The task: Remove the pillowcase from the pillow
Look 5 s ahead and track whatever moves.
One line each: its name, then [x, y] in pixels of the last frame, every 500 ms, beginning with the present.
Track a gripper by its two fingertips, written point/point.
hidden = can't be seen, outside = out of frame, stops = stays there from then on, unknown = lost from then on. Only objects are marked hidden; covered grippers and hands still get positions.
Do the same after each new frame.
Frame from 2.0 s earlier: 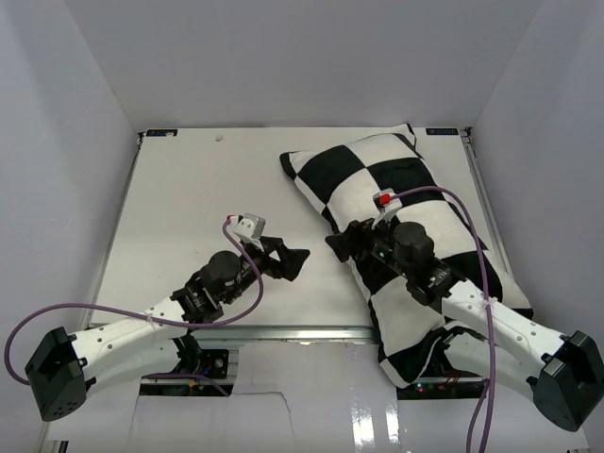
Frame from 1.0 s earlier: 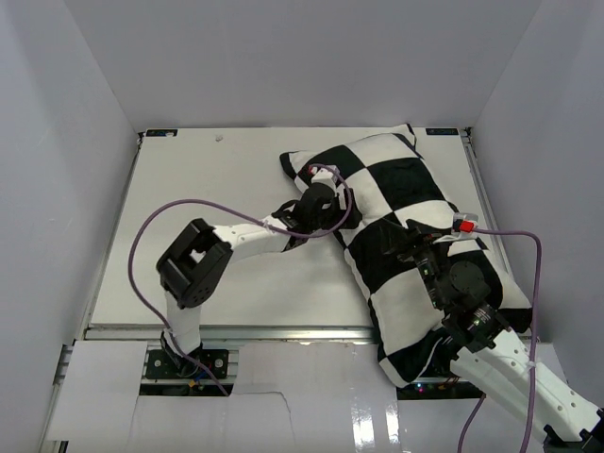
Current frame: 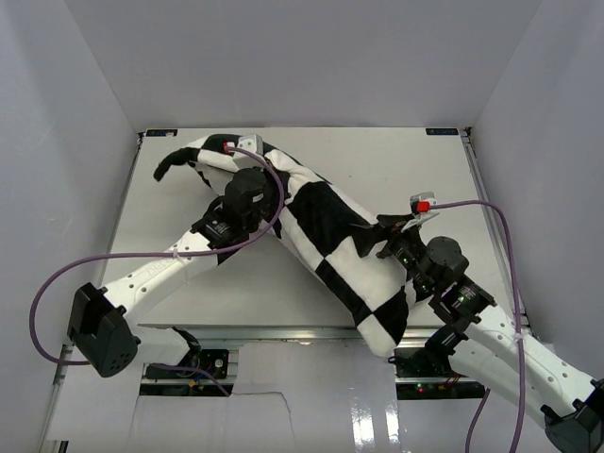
black and white checkered pillowcase: [312, 228] [315, 227] [313, 230] [294, 229] [295, 214] [297, 211] [327, 220] [343, 212] [319, 198] [319, 196] [327, 196]
robot's left gripper: [287, 173]/[287, 173] [286, 180]/[286, 180] [282, 177]/[282, 177] [267, 176]/[267, 176] [268, 172]/[268, 172] [268, 185]/[268, 185] [305, 184]/[305, 184] [303, 160]/[303, 160] [258, 137]/[280, 128] [211, 146]/[240, 135] [210, 208]/[236, 198]
robot's right gripper: [348, 225]/[375, 216] [303, 245]/[324, 225] [311, 244]/[337, 220] [323, 240]/[348, 213] [295, 245]/[318, 216] [352, 204]/[352, 204] [379, 197]/[379, 197] [377, 142]/[377, 142] [359, 146]/[368, 145] [346, 119]/[371, 117] [310, 165]/[330, 157]

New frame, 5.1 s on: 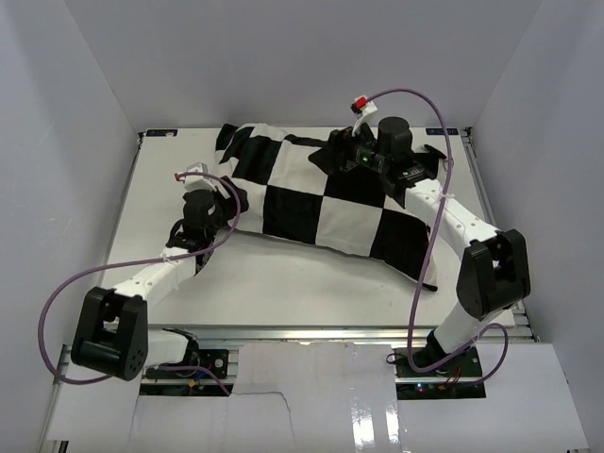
black and white checkered pillowcase: [329, 196] [333, 193] [342, 205] [350, 222] stops
robot's left gripper: [222, 201]/[246, 192] [260, 195]/[267, 194] [301, 232]/[302, 232] [270, 229]/[295, 227] [242, 243]/[265, 237] [260, 247]/[260, 247] [235, 240]/[250, 235] [275, 225]/[300, 223] [284, 232]/[284, 232] [262, 246]/[262, 246] [270, 255]/[270, 255]
robot's right gripper: [310, 156]/[329, 146] [338, 109]/[355, 105] [309, 195]/[329, 180] [296, 226]/[321, 209] [282, 237]/[304, 221] [300, 226]/[300, 226] [322, 220]/[322, 220] [313, 223]/[313, 223] [318, 222]/[318, 222] [321, 221]/[321, 221] [285, 235]/[295, 228]

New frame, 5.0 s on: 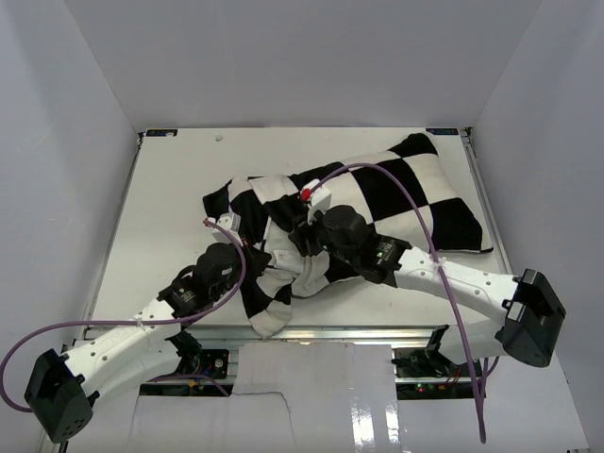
black and white checkered pillowcase: [351, 222] [351, 222] [351, 221] [356, 217] [363, 216] [371, 219] [380, 222] [381, 221] [381, 219] [383, 219] [385, 230]
white pillow: [351, 223] [351, 223] [351, 222] [354, 218] [360, 217] [366, 220] [372, 225] [373, 224] [370, 221] [370, 218] [370, 228]
robot's left gripper: [270, 256]/[270, 256] [271, 257]/[271, 257] [254, 258]/[254, 258] [254, 255]/[254, 255] [264, 262]/[264, 262] [262, 245]/[262, 245] [263, 243]/[285, 240] [265, 235]/[265, 235] [248, 218]/[248, 218] [256, 219]/[256, 219] [256, 217]/[263, 211]
robot's right gripper: [288, 235]/[298, 228] [266, 244]/[279, 234] [274, 243]/[291, 236] [302, 214]/[302, 214] [310, 206]/[310, 206] [316, 215]/[316, 215] [320, 233]/[320, 233] [327, 237]/[327, 237] [343, 244]/[343, 244] [342, 249]/[342, 249] [344, 251]/[344, 251]

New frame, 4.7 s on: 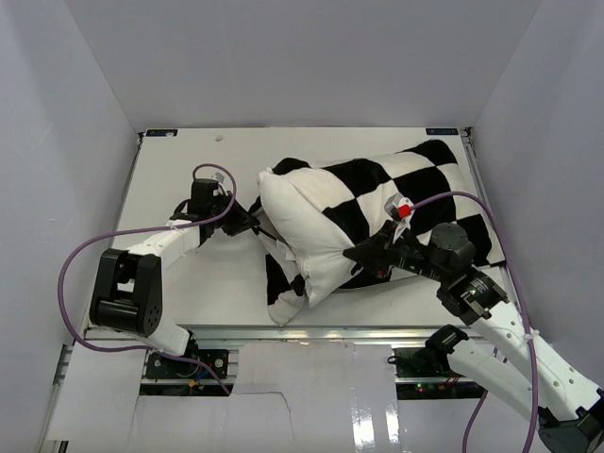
black and white checkered pillowcase: [383, 219] [386, 239] [385, 237] [384, 238] [383, 238] [382, 238] [380, 235] [377, 232] [378, 229] [380, 226] [383, 224]
white pillow: [370, 218] [370, 237] [371, 237] [367, 237] [365, 236] [364, 236] [356, 235] [346, 234] [349, 230] [353, 226] [356, 220]
robot's left gripper: [256, 221]/[256, 221] [245, 210]/[262, 197] [258, 245]/[274, 237] [269, 252]/[284, 241] [276, 247]/[276, 247] [276, 249]/[276, 249] [258, 239]/[258, 239] [250, 241]/[250, 241] [259, 227]/[259, 227] [261, 222]/[261, 222] [271, 219]/[271, 219]
robot's right gripper: [343, 251]/[343, 251] [334, 243]/[334, 243] [317, 238]/[317, 238] [300, 238]/[300, 238] [289, 222]/[306, 210] [269, 214]/[285, 202] [315, 179]/[315, 179] [312, 186]/[330, 182] [317, 210]/[341, 200] [304, 271]/[321, 257] [329, 258]/[329, 258]

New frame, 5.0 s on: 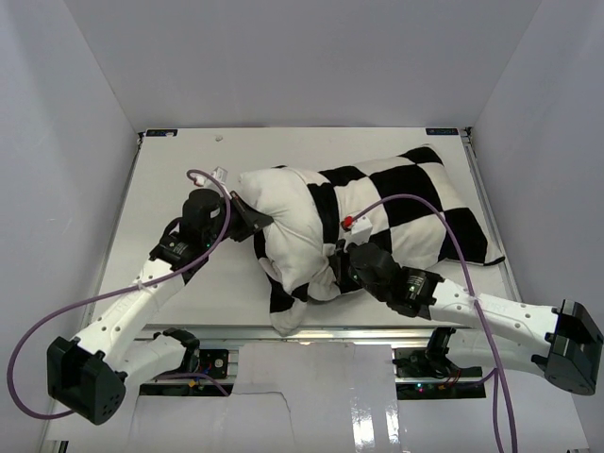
black and white checkered pillowcase: [383, 224] [381, 204] [388, 200] [388, 205] [387, 207] [387, 207] [385, 213] [384, 228] [383, 233] [388, 225] [394, 217]
white pillow: [357, 219] [352, 202] [351, 199] [342, 211] [339, 216] [339, 218] [337, 224] [332, 231] [331, 232] [335, 225] [340, 212]
robot's left gripper: [272, 219]/[272, 219] [271, 212]/[271, 212] [264, 197]/[264, 197] [258, 230]/[258, 230] [258, 239]/[258, 239] [258, 242]/[258, 242] [255, 242]/[255, 242] [242, 231]/[242, 231] [244, 229]/[244, 229] [246, 225]/[246, 225] [250, 205]/[250, 205]
robot's right gripper: [329, 258]/[329, 258] [354, 236]/[354, 236] [369, 241]/[369, 241] [367, 234]/[376, 234] [307, 188]/[331, 176] [279, 197]/[299, 183] [310, 188]/[310, 188] [344, 185]/[344, 185] [333, 180]/[360, 173] [330, 268]/[349, 255] [344, 262]/[345, 262]

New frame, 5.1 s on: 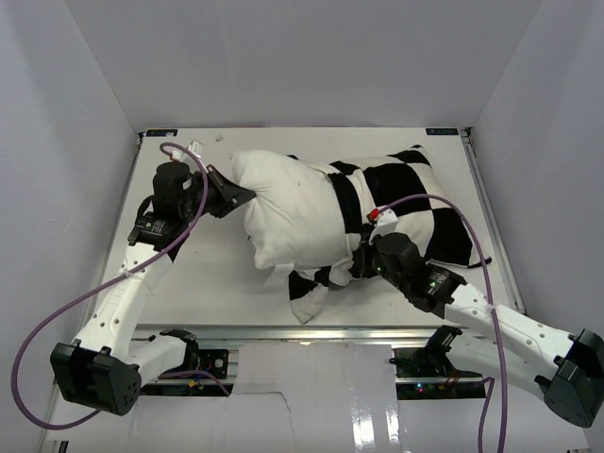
black and white checkered pillowcase: [395, 216] [402, 209] [397, 213] [390, 216] [376, 220] [375, 213] [375, 221] [374, 212] [380, 209] [379, 202] [377, 196]
white pillow: [342, 208] [345, 200] [337, 221] [331, 229] [319, 221] [296, 210] [301, 221] [305, 216] [314, 213] [314, 192] [315, 208]
robot's left gripper: [253, 193]/[253, 193] [262, 181]/[262, 181] [254, 232]/[254, 232] [255, 239]/[255, 239] [244, 214]/[244, 214] [206, 206]/[206, 206] [219, 213]/[219, 213] [229, 212]/[229, 212] [240, 211]/[240, 211] [234, 172]/[234, 172] [243, 213]/[243, 213]
robot's right gripper: [353, 254]/[353, 254] [387, 244]/[387, 244] [369, 232]/[390, 229] [309, 182]/[328, 170] [316, 175]/[316, 175] [340, 158]/[340, 158] [344, 168]/[369, 162] [336, 264]/[353, 251] [334, 268]/[346, 263] [376, 246]/[376, 246] [388, 241]/[402, 244]

